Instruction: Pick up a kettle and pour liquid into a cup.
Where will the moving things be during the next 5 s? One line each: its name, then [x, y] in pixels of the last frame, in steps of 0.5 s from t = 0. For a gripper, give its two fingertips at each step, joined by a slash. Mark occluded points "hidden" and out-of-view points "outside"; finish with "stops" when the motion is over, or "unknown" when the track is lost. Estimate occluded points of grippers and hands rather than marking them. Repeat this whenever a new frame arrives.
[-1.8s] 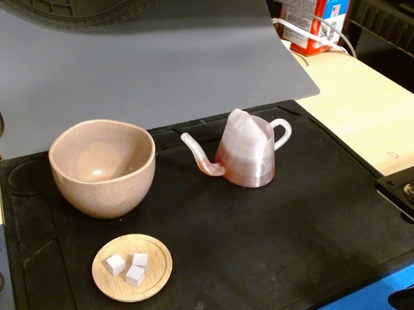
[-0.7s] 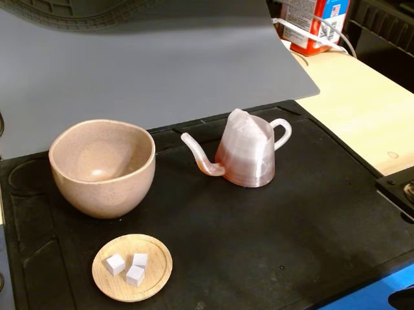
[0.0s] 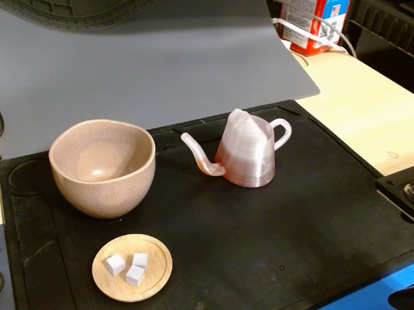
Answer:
translucent pink kettle: [244, 151] [244, 151] [244, 151] [244, 151] [244, 151] [244, 151] [244, 151] [244, 151] [243, 151] [239, 142] [233, 128]
gripper: [398, 302]/[399, 302] [349, 216]/[349, 216] [314, 135]/[314, 135] [302, 119]/[302, 119] [285, 128]/[299, 119] [276, 122]/[290, 113] [275, 115]/[289, 106] [274, 113]/[288, 103] [276, 113]/[278, 112] [291, 82]/[293, 80] [256, 77]/[258, 75]

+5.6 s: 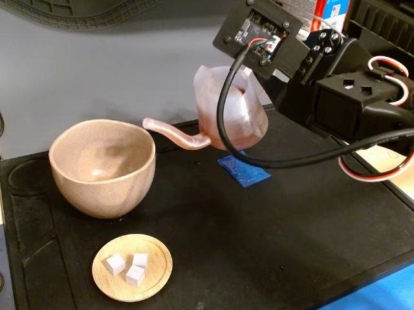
translucent pink kettle: [226, 110] [222, 89] [216, 94] [209, 92] [210, 86] [218, 67] [237, 81] [247, 123] [241, 150] [244, 148] [248, 141]
gripper: [254, 55]/[255, 53] [246, 30]/[248, 27] [237, 35]/[238, 33] [229, 29]/[230, 26] [228, 29]/[229, 26] [252, 22]/[254, 20] [268, 40]/[270, 39] [298, 79]/[301, 78] [277, 108]/[279, 107] [281, 105]/[283, 104] [283, 95]/[285, 94]

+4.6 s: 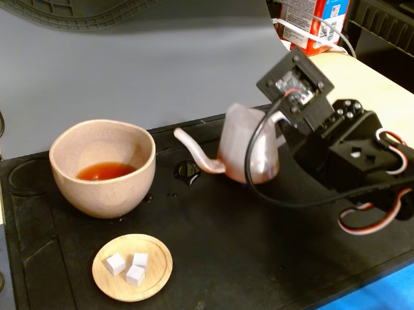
translucent pink kettle: [245, 147] [248, 140] [247, 153] stops
gripper: [279, 101]/[281, 100] [283, 101]/[284, 100] [280, 116]/[282, 115] [280, 116]/[282, 115] [278, 115]/[303, 97] [274, 116]/[299, 97] [276, 134]/[300, 115] [283, 130]/[309, 111] [306, 79]/[327, 68] [334, 7]/[335, 6] [376, 23]/[376, 23]

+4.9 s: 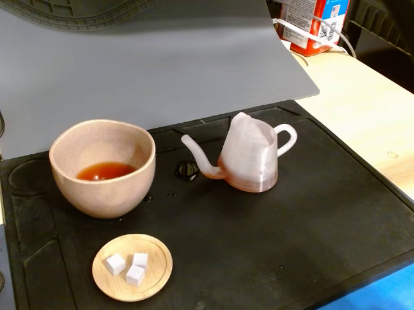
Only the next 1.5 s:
gripper: outside [341, 174]/[341, 174] [383, 308]/[384, 308] [383, 309]/[383, 308]

